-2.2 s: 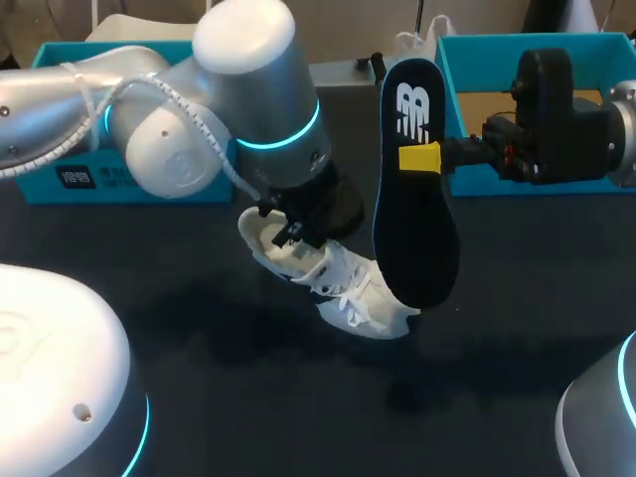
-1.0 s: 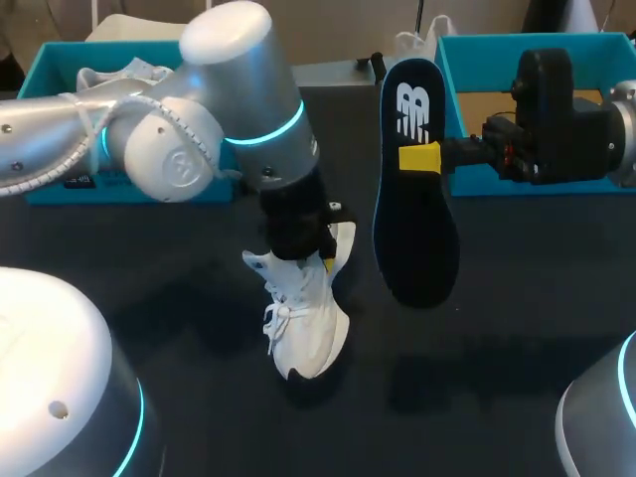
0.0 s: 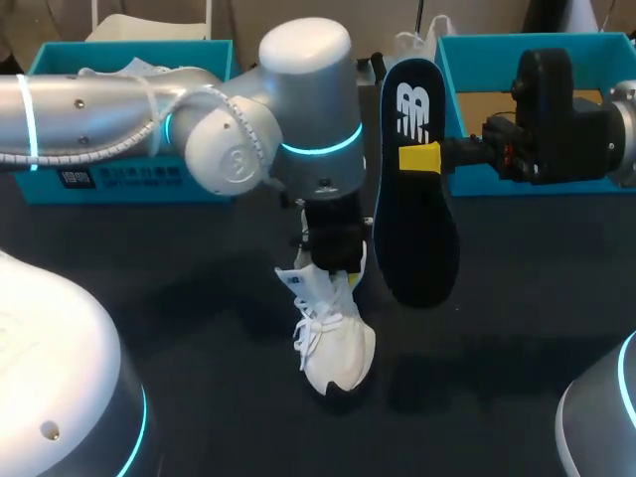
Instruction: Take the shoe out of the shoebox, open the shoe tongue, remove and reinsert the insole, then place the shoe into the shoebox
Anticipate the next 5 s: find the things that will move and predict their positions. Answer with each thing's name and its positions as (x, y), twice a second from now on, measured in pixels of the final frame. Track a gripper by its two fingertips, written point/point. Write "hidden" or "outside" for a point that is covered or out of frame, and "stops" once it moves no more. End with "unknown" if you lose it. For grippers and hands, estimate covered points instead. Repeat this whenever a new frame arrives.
black and blue insole: (414, 186) (414, 186) (414, 186) (414, 186) (414, 186) (416, 185) (419, 169) (422, 149) (420, 143) (403, 140) (387, 136)
robot's left gripper: (348, 283)/(346, 283) (360, 289)/(358, 289) (380, 272)/(356, 276) (381, 217)/(332, 236) (357, 194)/(317, 221) (339, 151)/(316, 187) (317, 133)/(312, 175) stops
robot's right gripper: (399, 159)/(399, 159) (399, 159)/(399, 159) (399, 159)/(399, 159) (399, 159)/(399, 159) (399, 159)/(399, 159) (399, 159)/(399, 159) (419, 135)/(419, 135) (409, 116)/(408, 117) (407, 106)/(407, 107) (397, 99)/(397, 100) (373, 97)/(373, 98)

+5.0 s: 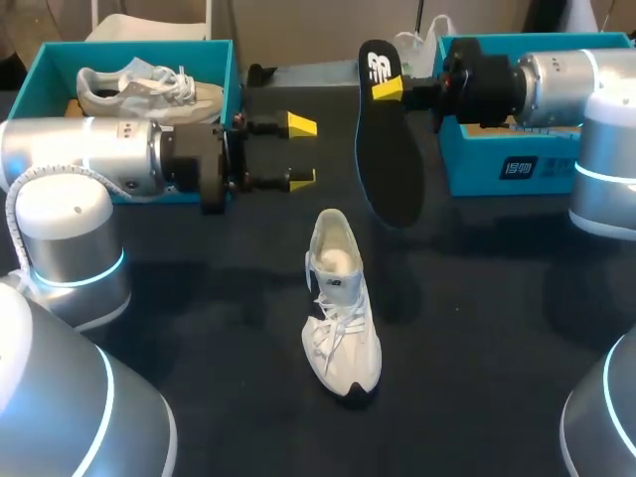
black and blue insole: (387, 136) (381, 138) (375, 139) (374, 138) (375, 134) (362, 135) (338, 141) (324, 137) (315, 127) stops
robot's left gripper: (315, 133)/(314, 175) (328, 121)/(329, 164) (345, 114)/(343, 157) (367, 116)/(365, 141) (373, 121)/(371, 135) (376, 126)/(376, 129) (349, 131)/(349, 134) (310, 139)/(310, 143) (310, 128)/(310, 132) (309, 127)/(309, 130) (313, 125)/(313, 127)
robot's right gripper: (373, 97)/(373, 98) (362, 102)/(362, 104) (361, 103)/(361, 104) (361, 103)/(361, 104) (361, 103)/(361, 104) (361, 102)/(361, 104) (376, 87)/(372, 124) (390, 84)/(385, 134) stops

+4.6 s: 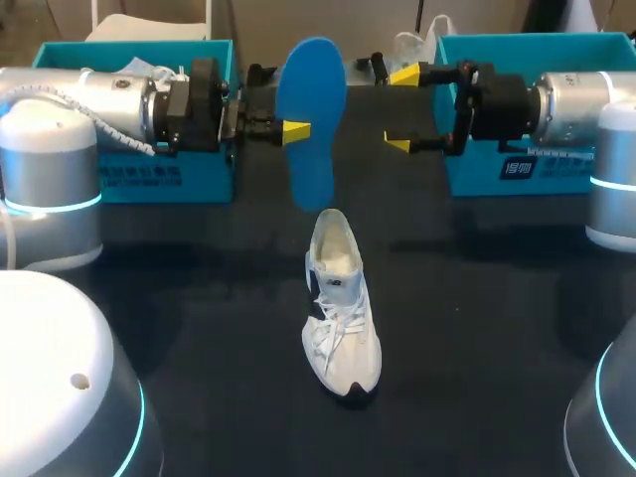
black and blue insole: (311, 122) (313, 128) (319, 146) (326, 160) (335, 161) (338, 163) stops
robot's left gripper: (309, 127)/(309, 130) (311, 126)/(311, 127) (319, 143)/(319, 142) (322, 144)/(322, 141) (333, 145)/(333, 143) stops
robot's right gripper: (390, 84)/(385, 134) (390, 84)/(385, 134) (390, 84)/(385, 134) (390, 84)/(385, 134) (380, 79)/(393, 128) (356, 53)/(390, 99) (327, 38)/(380, 76) (309, 59)/(372, 78) (298, 58)/(360, 77) (332, 37)/(385, 73) (356, 49)/(392, 96)

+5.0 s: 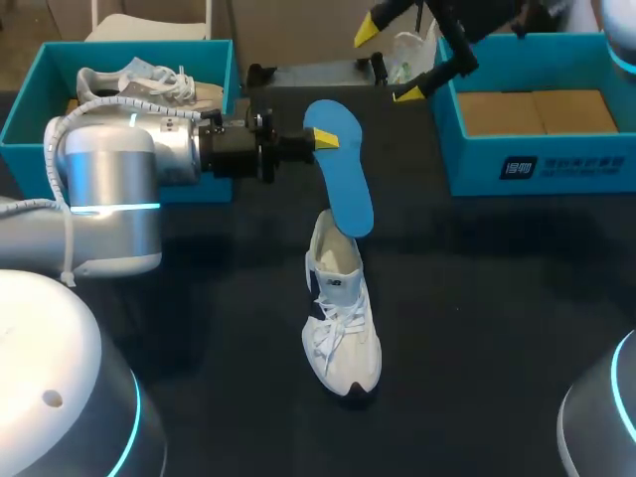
black and blue insole: (340, 166) (340, 166) (329, 148) (317, 131) (309, 101) (304, 92) (299, 93) (293, 111) (299, 118) (308, 115) (307, 119)
robot's left gripper: (337, 146)/(337, 143) (337, 146)/(337, 143) (337, 146)/(337, 143) (318, 123)/(318, 122) (308, 97)/(308, 98) (301, 95)/(301, 97) (301, 103)/(301, 106) (292, 114)/(292, 118) (298, 115)/(298, 118) (308, 114)/(307, 116) (307, 116)/(307, 118)
robot's right gripper: (356, 49)/(392, 96) (375, 64)/(390, 118) (384, 79)/(382, 133) (387, 83)/(383, 137) (390, 82)/(384, 133) (391, 82)/(384, 133) (390, 82)/(384, 133) (390, 82)/(384, 133) (390, 82)/(384, 133) (384, 89)/(379, 138) (353, 111)/(351, 152)

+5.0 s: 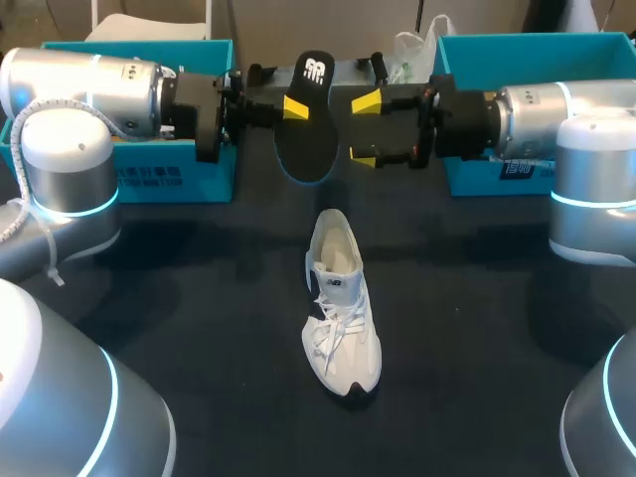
black and blue insole: (307, 119) (311, 120) (316, 121) (319, 121) (319, 121) (320, 121) (320, 121) (321, 123) (326, 127) (333, 122) (335, 119)
robot's left gripper: (307, 116)/(307, 118) (310, 117)/(309, 119) (315, 115)/(315, 118) (318, 116)/(318, 119) (319, 117)/(318, 119) (319, 117)/(318, 119) (318, 115)/(318, 117) (319, 117)/(318, 122) (300, 104)/(287, 141) (289, 111)/(270, 162) (281, 111)/(260, 165)
robot's right gripper: (353, 111)/(351, 152) (343, 114)/(344, 154) (326, 122)/(328, 144) (316, 128)/(318, 142) (315, 130)/(316, 140) (319, 132)/(319, 136) (321, 130)/(321, 138) (320, 135)/(320, 137) (328, 141)/(328, 142) (335, 136)/(335, 137) (336, 136)/(336, 137)

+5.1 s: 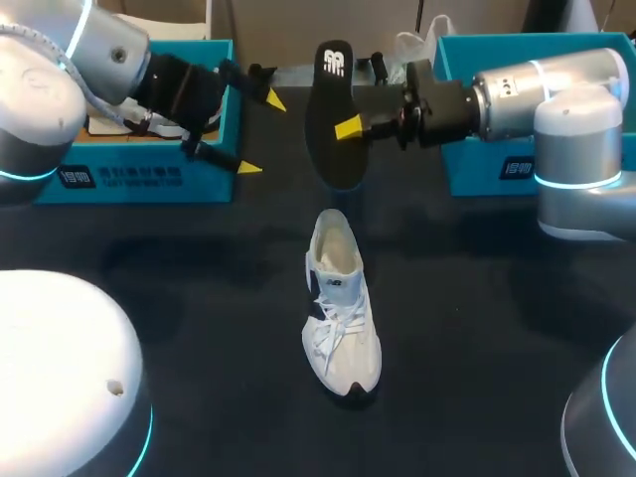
black and blue insole: (335, 118) (344, 123) (352, 129) (354, 145) (354, 157) (352, 160) (349, 157) (348, 154) (343, 155) (340, 159) (336, 161)
robot's left gripper: (280, 115)/(260, 168) (253, 144)/(242, 193) (271, 191)/(265, 232) (285, 193)/(278, 232) (294, 216)/(288, 257) (294, 229)/(288, 270) (297, 237)/(291, 277) (300, 237)/(298, 278) stops
robot's right gripper: (336, 136)/(336, 137) (348, 140)/(348, 141) (353, 158)/(353, 158) (353, 170)/(353, 170) (350, 188)/(350, 189) (346, 184)/(346, 184) (343, 183)/(343, 183) (346, 185)/(346, 185) (341, 184)/(341, 184) (335, 190)/(335, 190) (332, 195)/(332, 194)

